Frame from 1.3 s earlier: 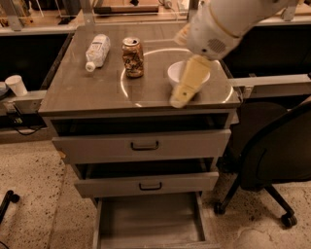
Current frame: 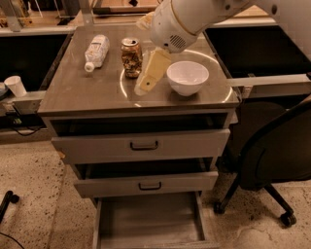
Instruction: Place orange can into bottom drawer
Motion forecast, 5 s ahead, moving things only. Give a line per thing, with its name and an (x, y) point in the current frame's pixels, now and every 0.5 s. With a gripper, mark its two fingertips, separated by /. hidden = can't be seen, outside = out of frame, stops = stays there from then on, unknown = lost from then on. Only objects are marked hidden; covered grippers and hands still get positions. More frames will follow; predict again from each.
orange soda can: (132, 58) (132, 58) (132, 58) (132, 58) (132, 58) (132, 58) (132, 58) (128, 58) (115, 62) (105, 75) (101, 100)
robot gripper with yellow fingers: (139, 92)/(138, 24) (125, 82)/(132, 17) (123, 75)/(140, 17) (122, 67)/(147, 17) (117, 63)/(145, 21) (117, 64)/(145, 30) (120, 61)/(138, 39) (119, 58)/(128, 44) (110, 66)/(116, 45) (102, 82)/(107, 55) (99, 109)/(103, 78)

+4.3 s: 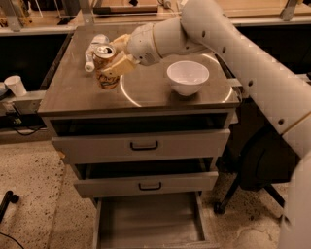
orange soda can: (106, 67) (102, 92) (100, 111) (104, 119) (117, 143) (128, 159) (132, 164) (133, 184) (135, 194) (137, 207) (141, 221)
robot gripper with yellow fingers: (104, 73)/(108, 47) (100, 100)/(104, 70) (99, 120)/(102, 89) (102, 128)/(106, 97) (113, 151)/(117, 124) (124, 167)/(129, 141) (126, 172)/(133, 147) (130, 193)/(134, 168) (133, 202)/(135, 178) (135, 217)/(135, 194) (139, 231)/(138, 210)

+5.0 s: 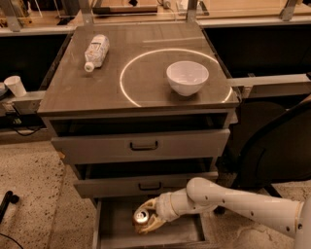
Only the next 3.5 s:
orange soda can: (141, 221) (142, 222) (143, 225) (147, 228) (148, 224) stops
robot gripper with yellow fingers: (139, 231)/(138, 210) (140, 232)/(138, 211) (142, 234)/(140, 213) (147, 235)/(144, 215) (147, 232)/(146, 213) stops

